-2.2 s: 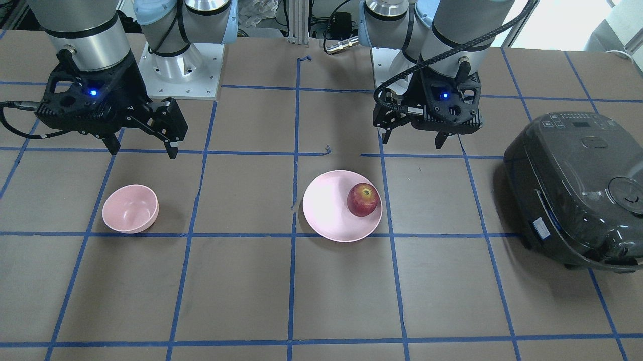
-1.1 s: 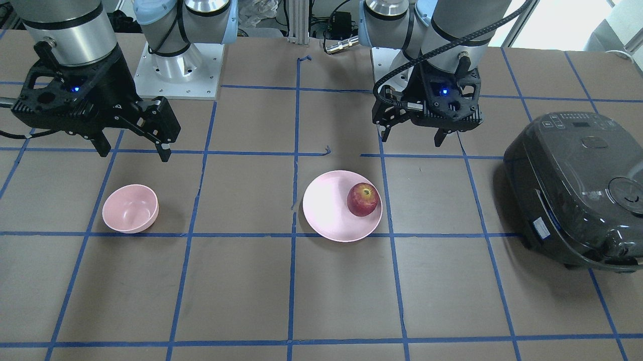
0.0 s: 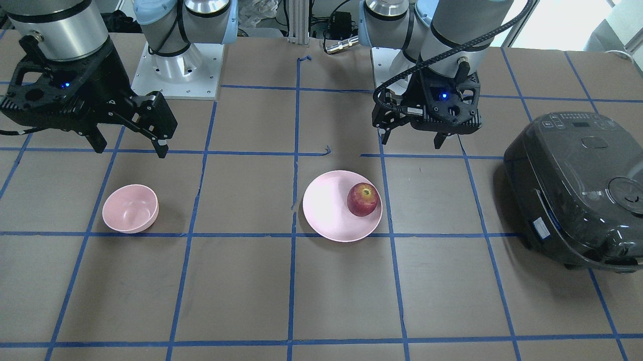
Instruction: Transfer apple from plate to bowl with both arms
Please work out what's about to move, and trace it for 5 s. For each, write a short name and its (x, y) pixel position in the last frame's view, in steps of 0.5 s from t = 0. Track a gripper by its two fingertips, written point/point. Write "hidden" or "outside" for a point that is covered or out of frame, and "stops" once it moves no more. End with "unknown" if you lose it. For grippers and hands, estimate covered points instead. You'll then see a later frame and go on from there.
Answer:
robot's left gripper: (435, 145)/(386, 141) (435, 145)/(386, 142) (435, 145)/(386, 142) (435, 146)/(387, 142) (433, 150)/(385, 145) (428, 160)/(382, 156) (423, 165)/(377, 164) (409, 174)/(365, 171) (394, 190)/(355, 187) (387, 206)/(351, 203) (382, 207)/(348, 205)

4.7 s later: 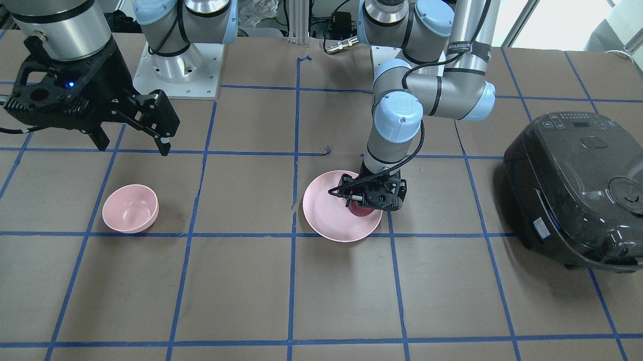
red apple: (363, 200) (363, 200) (363, 199) (363, 198) (363, 197) (359, 202) (355, 209) (340, 209) (325, 208) (317, 207) (315, 207)
robot's left gripper: (385, 208)/(349, 205) (382, 206)/(348, 204) (382, 207)/(348, 204) (377, 204)/(350, 202) (378, 202)/(350, 200) (376, 211)/(344, 210) (373, 215)/(336, 215) (351, 216)/(314, 219) (339, 214)/(302, 216) (334, 210)/(297, 213) (332, 210)/(296, 213)

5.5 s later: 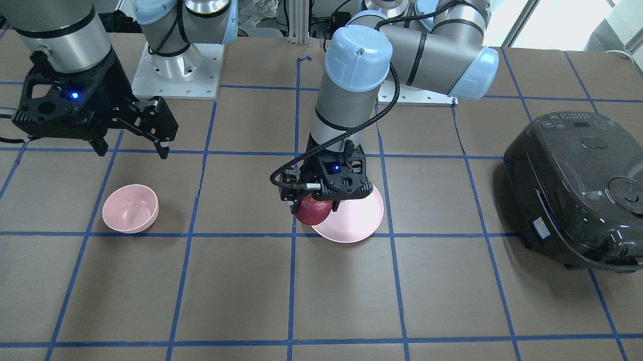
red apple: (313, 207) (313, 207) (313, 207) (314, 206) (315, 205) (316, 204) (317, 204) (317, 204) (311, 203) (304, 202) (291, 201)
small pink bowl: (131, 209) (131, 209) (131, 209) (134, 208) (138, 207) (161, 205) (198, 204) (234, 202) stops
robot's left gripper: (332, 210)/(295, 213) (332, 211)/(295, 213) (332, 211)/(295, 214) (332, 211)/(295, 214) (332, 210)/(296, 212) (335, 209)/(298, 210) (336, 207)/(299, 208) (336, 207)/(299, 208) (335, 208)/(298, 208) (325, 207)/(289, 209) (295, 196)/(261, 198)
robot's right gripper: (165, 155)/(109, 154) (156, 175)/(110, 176) (175, 199)/(138, 200) (173, 198)/(156, 199) (160, 202)/(158, 202) (205, 200)/(203, 201) (251, 189)/(249, 190) (260, 188)/(258, 189) (259, 192)/(229, 202) (215, 174)/(171, 181) (192, 132)/(141, 138)

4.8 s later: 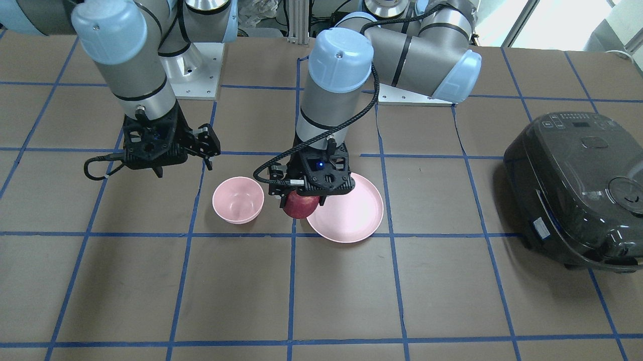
red apple: (299, 202) (278, 199) (256, 197) (244, 198) (241, 201) (239, 201) stops
robot's left gripper: (307, 199)/(272, 202) (278, 197)/(245, 200) (265, 198)/(233, 200) (261, 201)/(231, 203) (261, 205)/(227, 207) (260, 203)/(222, 205) (296, 205)/(256, 205) (353, 199)/(311, 197) (431, 171)/(386, 172) (455, 149)/(408, 152) (467, 137)/(418, 143)
robot's right gripper: (198, 147)/(150, 153) (188, 123)/(135, 129) (186, 130)/(132, 135) stops

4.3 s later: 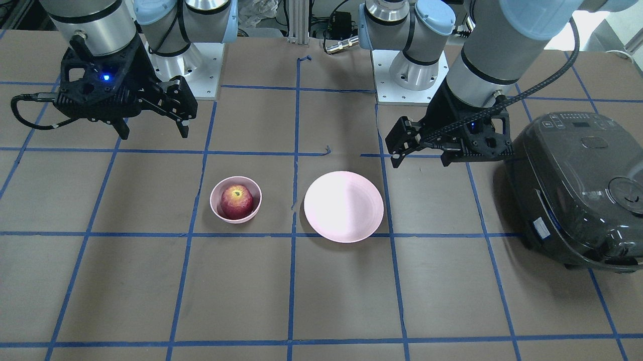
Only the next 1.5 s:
robot's left gripper: (447, 158)/(400, 160) (462, 141)/(413, 145) (467, 137)/(419, 142) (467, 137)/(418, 142)

